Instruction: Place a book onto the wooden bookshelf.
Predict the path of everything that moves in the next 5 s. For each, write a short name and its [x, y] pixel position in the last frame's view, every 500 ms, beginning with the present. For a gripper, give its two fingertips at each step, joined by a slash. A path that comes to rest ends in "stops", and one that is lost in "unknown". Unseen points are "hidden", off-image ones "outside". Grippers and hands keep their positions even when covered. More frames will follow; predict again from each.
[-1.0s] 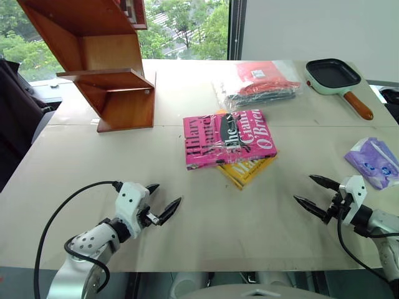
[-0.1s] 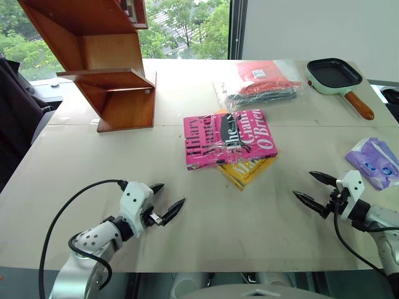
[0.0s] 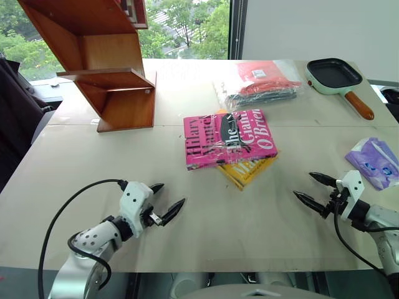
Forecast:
pink book: [229, 139] [225, 139] [220, 139] [218, 139] [218, 138] [218, 138] [212, 134] [204, 136] [197, 139] [193, 145] [196, 145]
yellow book: [232, 148] [228, 148] [225, 148] [222, 146] [222, 146] [222, 146] [220, 148] [218, 151] [216, 153] [217, 153] [221, 153]
left gripper: [164, 184]/[185, 198] [153, 170]/[174, 191] [142, 156]/[163, 184] [133, 154]/[155, 183] [133, 156]/[155, 184] [133, 157]/[155, 185] [137, 159]/[157, 185] [139, 158]/[159, 184] [138, 159]/[158, 185] [131, 165]/[153, 188] [134, 168]/[154, 181]
right gripper: [309, 173]/[293, 191] [281, 145]/[273, 159] [253, 117]/[252, 127] [241, 109]/[244, 117] [241, 109]/[243, 117] [240, 110]/[243, 117] [239, 115]/[240, 120] [238, 119]/[239, 123] [232, 122]/[233, 125] [223, 123]/[224, 127] [243, 120]/[243, 129]

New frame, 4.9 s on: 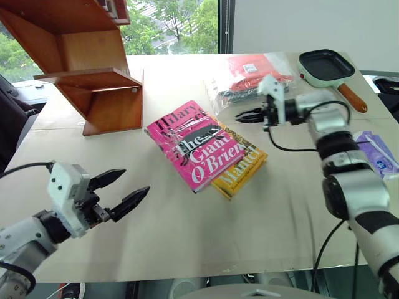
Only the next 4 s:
pink book: [195, 145] [201, 143] [209, 141] [216, 139] [207, 118] [170, 67] [124, 44] [106, 52] [100, 56]
yellow book: [220, 153] [224, 153] [231, 153] [234, 153] [233, 153] [231, 154] [231, 154] [227, 153] [226, 153]
left gripper: [126, 170]/[150, 187] [166, 161]/[168, 156] [186, 154]/[190, 142] [198, 149]/[201, 139] [193, 135]/[196, 129] [151, 79]/[150, 80] [104, 40]/[99, 48] [86, 46]/[81, 56] [56, 35]/[72, 73]
right gripper: [236, 116]/[235, 120] [273, 138]/[274, 168] [291, 153]/[285, 186] [304, 158]/[293, 192] [311, 150]/[297, 181] [317, 122]/[306, 151] [313, 94]/[308, 122] [305, 86]/[298, 113] [300, 81]/[292, 108]

